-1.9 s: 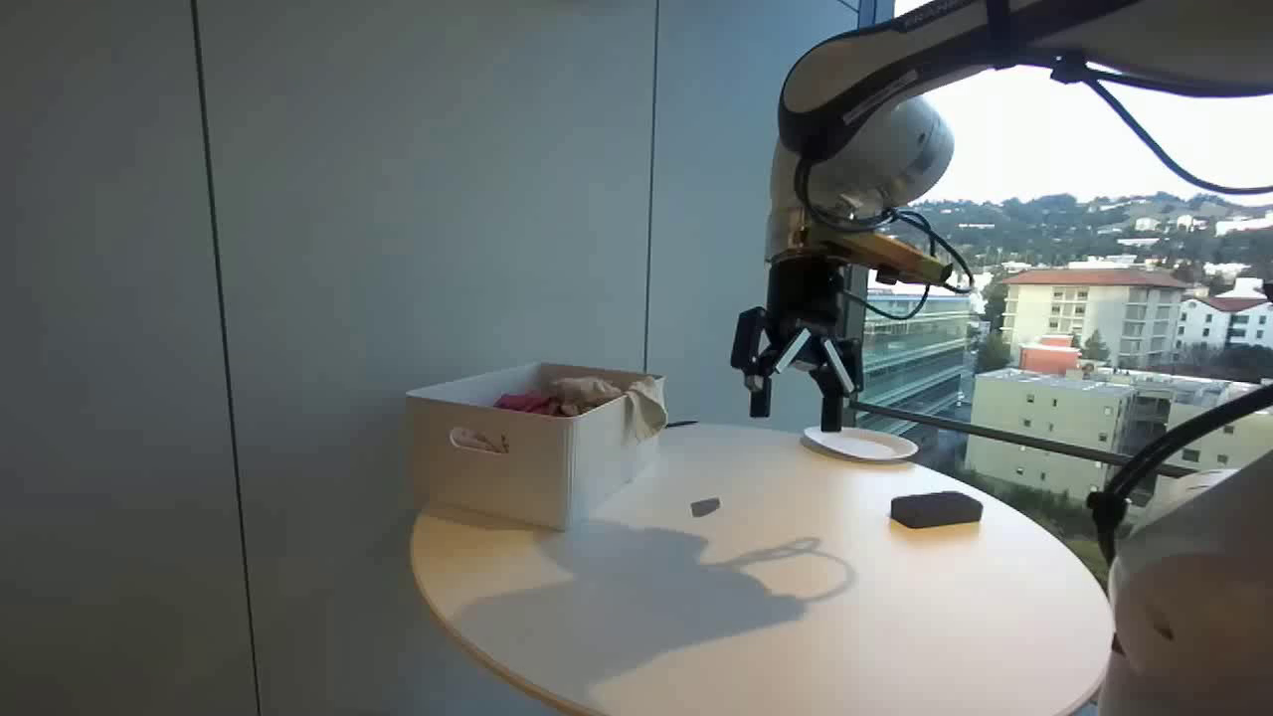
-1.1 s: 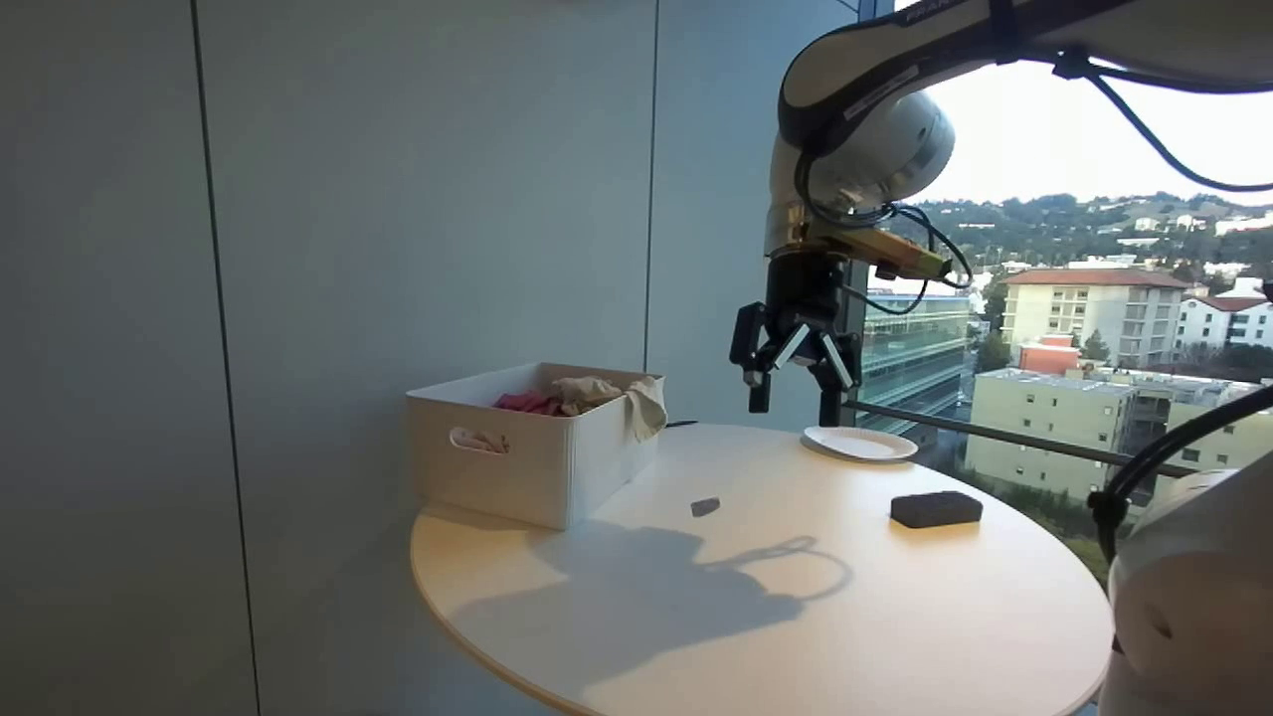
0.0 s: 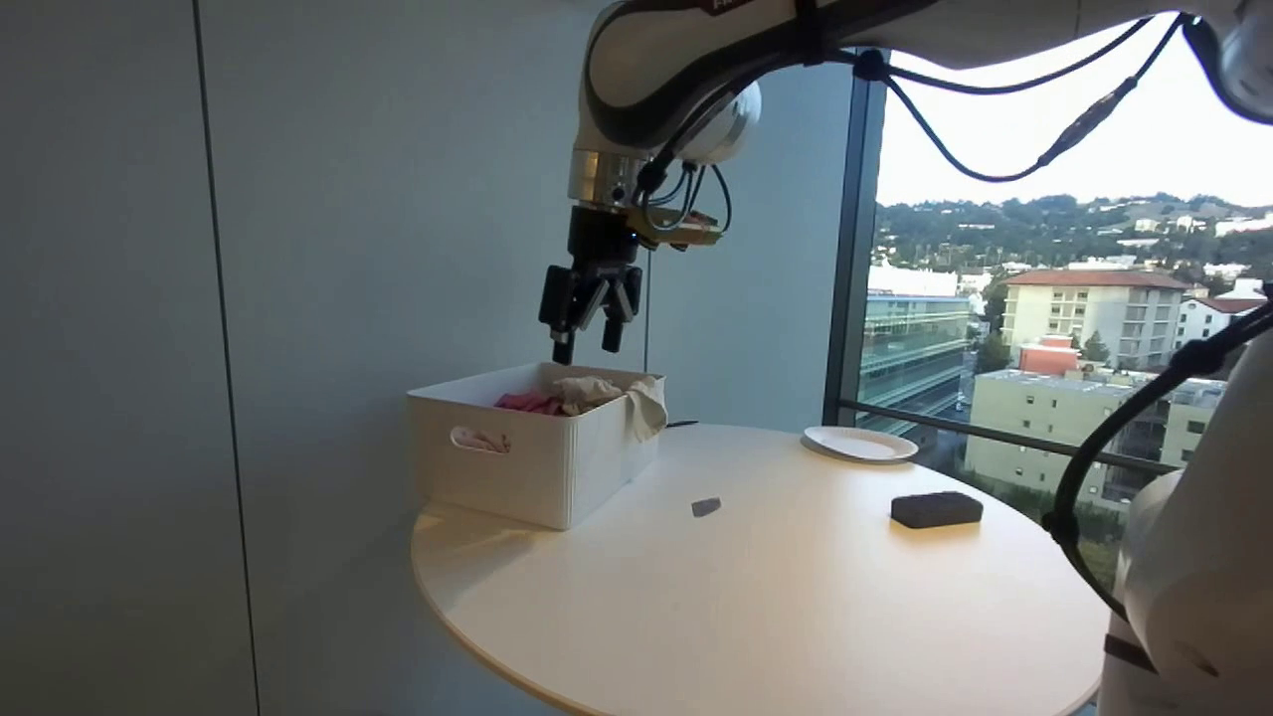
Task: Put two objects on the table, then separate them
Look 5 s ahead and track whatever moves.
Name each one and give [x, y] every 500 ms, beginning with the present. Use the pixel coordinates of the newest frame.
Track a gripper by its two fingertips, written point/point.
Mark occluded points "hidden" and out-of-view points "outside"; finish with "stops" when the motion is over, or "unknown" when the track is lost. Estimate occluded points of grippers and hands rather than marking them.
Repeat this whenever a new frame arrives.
gripper: [610, 351]/[566, 364] [602, 340]/[556, 341] [585, 350]/[543, 361] [557, 353]/[522, 372] [562, 361]/[530, 380] [572, 395]/[548, 412] [551, 405]/[537, 420] [521, 406]/[514, 418] [531, 398]/[530, 420] [550, 399]/[554, 423] [560, 411]/[563, 427]

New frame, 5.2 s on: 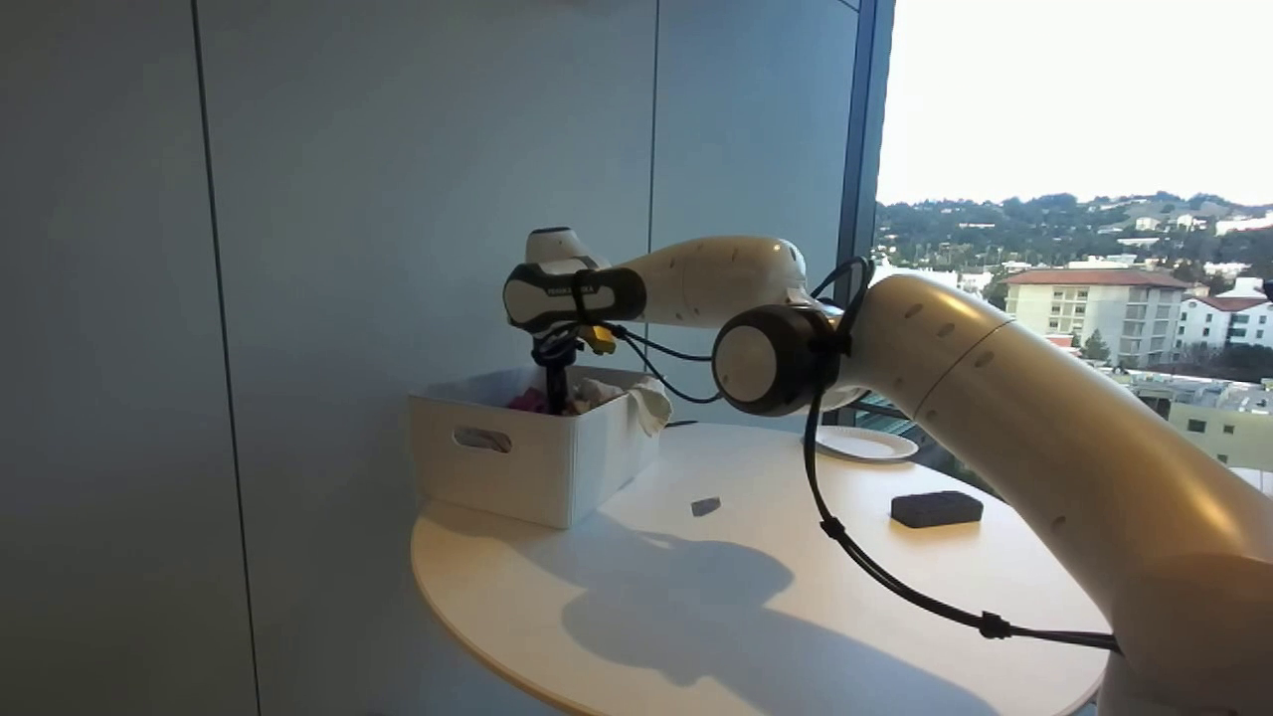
pink cloth: [535, 414] [531, 406] [501, 340] [517, 255] [572, 175] [642, 185] [697, 261] [723, 332] [735, 403] [747, 473] [748, 477]
brown plush moose: [557, 424] [552, 416] [517, 352] [529, 269] [582, 191] [646, 196] [687, 266] [699, 339] [701, 412] [702, 486] [702, 491]
gripper: [557, 415]/[559, 426] [555, 414]/[554, 419] [516, 342]/[513, 346] [491, 225]/[488, 230] [558, 134]/[552, 139] [657, 159]/[651, 163] [708, 245]/[700, 249] [742, 292]/[722, 302] [744, 289]/[722, 300] [747, 302]/[711, 321] [775, 360]/[735, 376]

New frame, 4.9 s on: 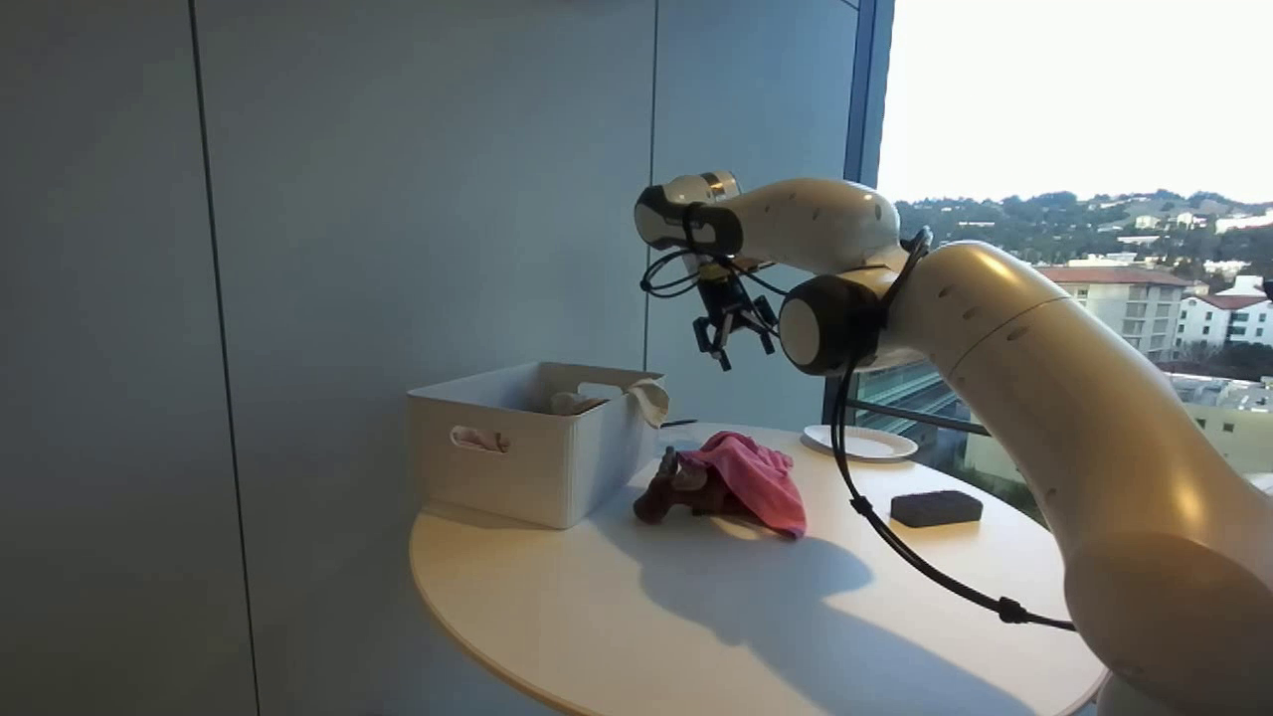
gripper: [770, 352]/[730, 369] [792, 393]/[756, 411] [791, 389]/[755, 407] [790, 391]/[754, 409] [758, 411]/[724, 429] [737, 435]/[699, 451] [737, 435]/[699, 451] [736, 433]/[698, 448] [753, 378]/[712, 393] [798, 358]/[758, 370] [818, 388]/[781, 398]

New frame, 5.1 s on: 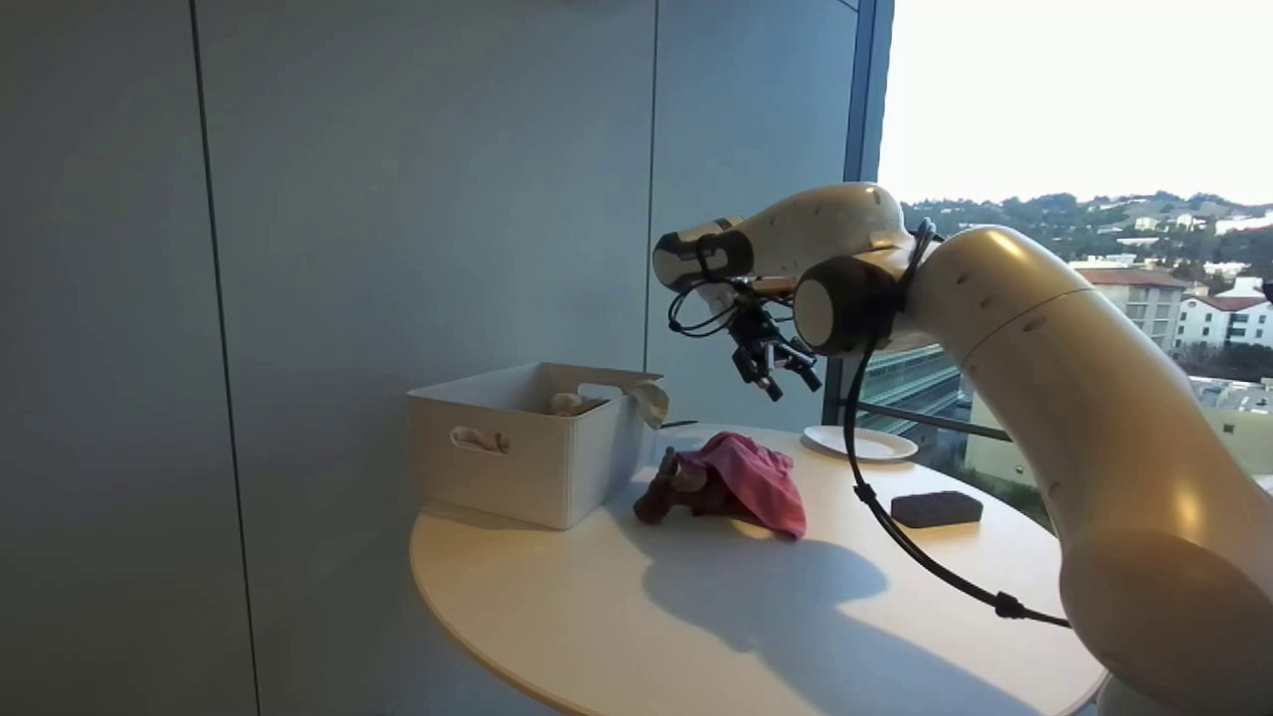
pink cloth: [748, 477] [748, 477] [760, 489] [788, 508] [805, 517] [810, 517] [809, 484] [788, 445] [743, 452] [729, 457] [729, 457]
brown plush moose: [702, 491] [702, 491] [700, 491] [707, 493] [716, 497] [724, 505] [737, 497] [738, 482] [708, 480] stops
gripper: [818, 388]/[782, 398] [814, 389]/[778, 398] [781, 456]/[744, 458] [793, 504]/[773, 505] [803, 512]/[799, 513] [806, 510]/[802, 512] [826, 452]/[823, 455] [804, 413]/[799, 415] [751, 416]/[747, 420] [744, 420]/[730, 430] [741, 405]/[717, 423]

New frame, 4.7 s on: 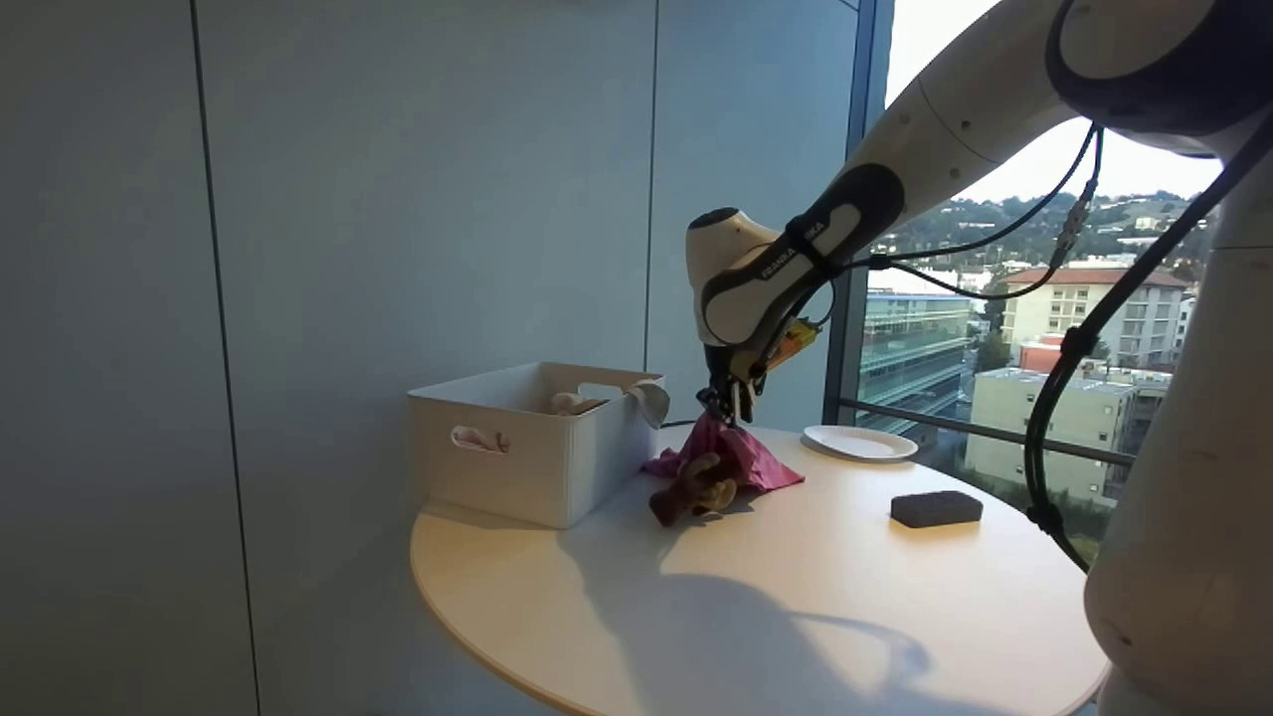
pink cloth: [728, 457] [731, 459] [740, 475] [740, 477] [741, 478] [742, 479] [743, 481] [744, 484] [745, 488] [746, 493] [734, 507]
brown plush moose: [704, 483] [709, 489] [714, 493] [714, 495] [712, 496] [708, 496] [704, 497] [699, 498] [693, 500] [687, 501] [642, 509]
gripper: [744, 419]/[730, 430] [735, 388]/[705, 409] [747, 433]/[720, 451] [769, 542]/[766, 575] [726, 509]/[732, 554] [702, 454]/[705, 503] [718, 490]/[730, 539] [711, 501]/[720, 531] [711, 503]/[714, 511] [700, 512]/[703, 522] [664, 494]/[672, 517]

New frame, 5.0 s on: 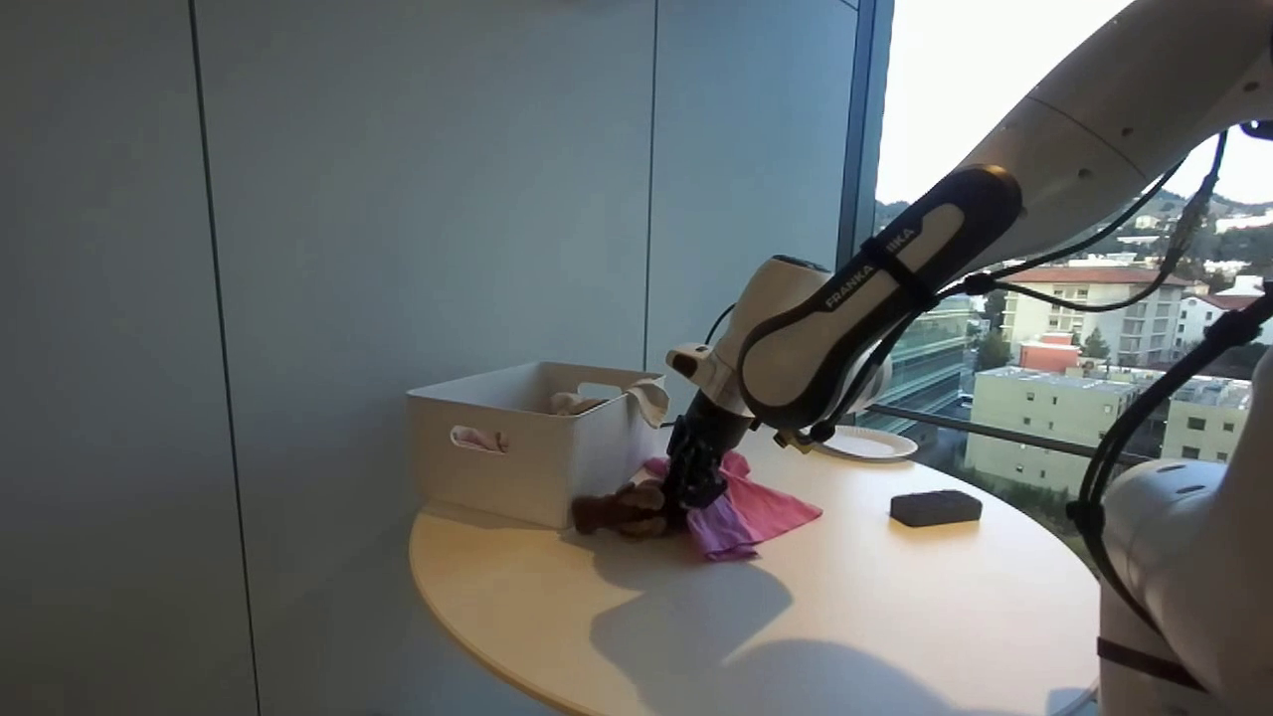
pink cloth: [734, 507] [736, 507] [736, 509] [736, 511] [736, 513] [744, 500] [742, 464] [739, 473] [732, 505] [729, 531] [728, 537]
brown plush moose: [642, 509] [644, 509] [644, 509] [642, 511] [639, 515] [666, 480] [680, 412] [676, 415] [652, 480] [634, 527] [631, 537]
gripper: [664, 494]/[672, 517] [667, 473]/[679, 512] [663, 479]/[678, 527] [654, 507]/[670, 551] [652, 519]/[657, 536] [660, 497]/[662, 501] [676, 411]/[677, 411] [682, 414]/[687, 412] [686, 421]/[695, 420] [707, 427]/[726, 420] [739, 508]/[774, 507]

